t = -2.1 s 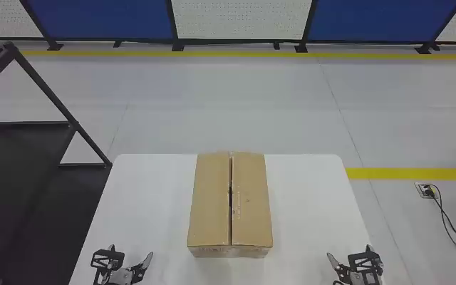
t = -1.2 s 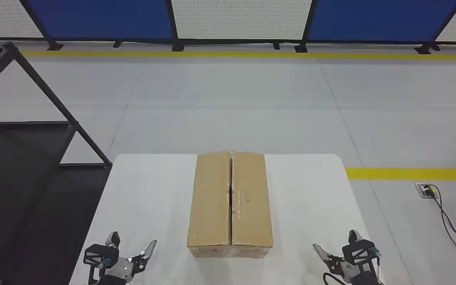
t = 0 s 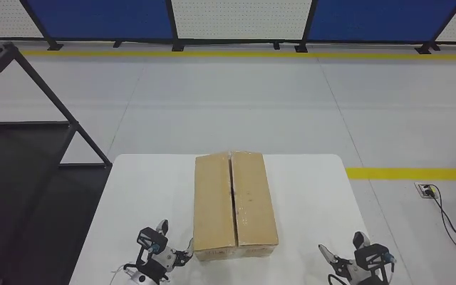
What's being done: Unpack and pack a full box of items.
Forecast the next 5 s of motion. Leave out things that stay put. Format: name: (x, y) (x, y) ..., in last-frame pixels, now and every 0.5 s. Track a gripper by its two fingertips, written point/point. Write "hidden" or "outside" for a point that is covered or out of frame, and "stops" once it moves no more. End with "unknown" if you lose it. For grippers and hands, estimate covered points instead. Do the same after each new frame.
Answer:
brown cardboard box: (234, 206) (238, 207) (241, 208) (244, 208) (244, 208) (244, 208) (244, 208) (243, 209) (241, 214) (237, 219) (235, 220)
robot's left gripper: (163, 220)/(201, 242) (184, 222)/(220, 250) (154, 221)/(192, 238) (98, 223)/(136, 220) stops
robot's right gripper: (317, 248)/(359, 233) (314, 260)/(355, 235) (309, 259)/(352, 230) (292, 265)/(332, 230) (267, 263)/(296, 230) (267, 245)/(286, 218) (267, 238)/(282, 213) (269, 221)/(269, 220) (263, 231)/(264, 231) (262, 239)/(262, 238) (254, 248)/(255, 247)

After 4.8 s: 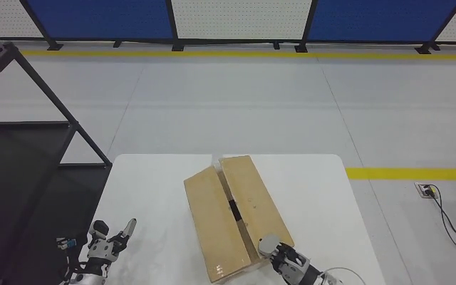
brown cardboard box: (236, 219) (233, 221) (231, 222) (228, 226) (224, 233) (228, 228) (229, 226) (231, 224) stops
robot's right gripper: (258, 242)/(258, 241) (249, 255)/(249, 255) (247, 250)/(248, 250) (252, 252)/(252, 251) (253, 264)/(253, 264) (256, 254)/(256, 254) (260, 252)/(260, 251) (265, 247)/(265, 247) (268, 241)/(268, 241) (278, 240)/(271, 226) (300, 241)/(291, 220)

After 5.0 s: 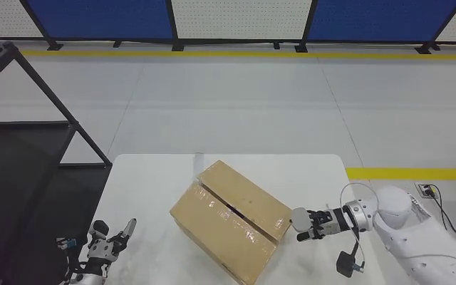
brown cardboard box: (232, 221) (232, 221) (232, 221) (232, 221) (236, 223) (239, 225) (242, 228) (243, 231) (242, 229) (239, 224) (238, 216)
robot's left gripper: (98, 223)/(136, 220) (102, 201)/(139, 205) (119, 192)/(155, 203) (130, 184)/(166, 204) (152, 189)/(181, 217) (157, 199)/(185, 233) (160, 200)/(187, 234) (170, 199)/(195, 235) (170, 199)/(195, 235) (171, 199)/(196, 236) (171, 197)/(197, 231)
robot's right gripper: (300, 241)/(291, 220) (315, 228)/(323, 206) (318, 226)/(329, 205) (317, 228)/(330, 207) (319, 236)/(333, 215) (318, 237)/(320, 205) (317, 269)/(315, 242) outside outside/(292, 272) (285, 278)/(289, 252) (280, 258)/(286, 233)

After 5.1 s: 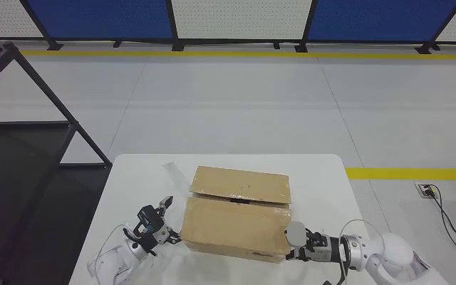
brown cardboard box: (238, 214) (241, 217) (243, 217) (241, 214) (238, 209) (235, 205) (237, 203) (239, 201) stops
robot's left gripper: (171, 196)/(197, 230) (171, 191)/(198, 224) (172, 190)/(199, 223) (166, 191)/(194, 223) (162, 191)/(191, 222) (160, 192)/(190, 223) (163, 193)/(192, 225) (167, 194)/(195, 227) (167, 196)/(195, 229) (128, 194)/(163, 217) (133, 197)/(168, 223)
robot's right gripper: (280, 256)/(286, 232) (287, 278)/(292, 253) (282, 275)/(294, 251) (277, 259)/(285, 233) (273, 250)/(275, 226) (270, 245)/(269, 221) (275, 247)/(274, 226) (280, 248)/(283, 228) (282, 248)/(287, 229) (282, 228)/(282, 228) (281, 229)/(285, 216)

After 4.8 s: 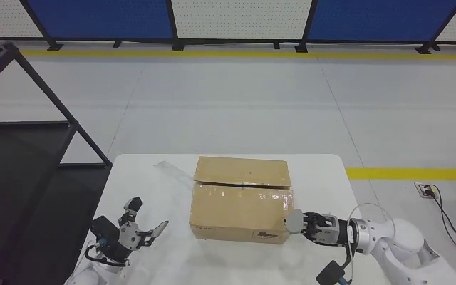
robot's left gripper: (134, 197)/(168, 224) (117, 185)/(158, 197) (142, 173)/(171, 201) (143, 178)/(172, 205) (150, 164)/(172, 190) (162, 156)/(184, 181) (145, 153)/(174, 170) (122, 164)/(155, 172) (102, 178)/(138, 183) (104, 191)/(138, 196) (109, 200)/(141, 207)
robot's right gripper: (283, 223)/(283, 222) (285, 232)/(295, 205) (299, 227)/(315, 199) (299, 230)/(311, 202) (300, 228)/(311, 201) (301, 230)/(313, 202) (300, 229)/(312, 201) (298, 225)/(309, 197) (292, 222)/(299, 193) (289, 221)/(296, 192) (286, 221)/(292, 193)

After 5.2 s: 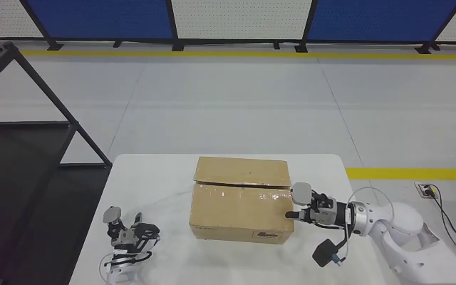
robot's left gripper: (109, 208)/(141, 214) (91, 215)/(125, 219) (85, 211)/(119, 217) (88, 208)/(129, 208) (98, 202)/(148, 207) (96, 184)/(147, 201) (112, 184)/(153, 215) (128, 179)/(162, 209) (134, 177)/(164, 206) (134, 177)/(164, 206) (145, 182)/(173, 214)
robot's right gripper: (287, 217)/(293, 189) (288, 214)/(294, 186) (293, 216)/(300, 188) (298, 216)/(301, 189) (306, 210)/(305, 185) (304, 204)/(306, 185) (302, 197)/(301, 183) (293, 196)/(297, 186) (287, 198)/(295, 193) (279, 218)/(292, 229) (283, 248)/(292, 269)

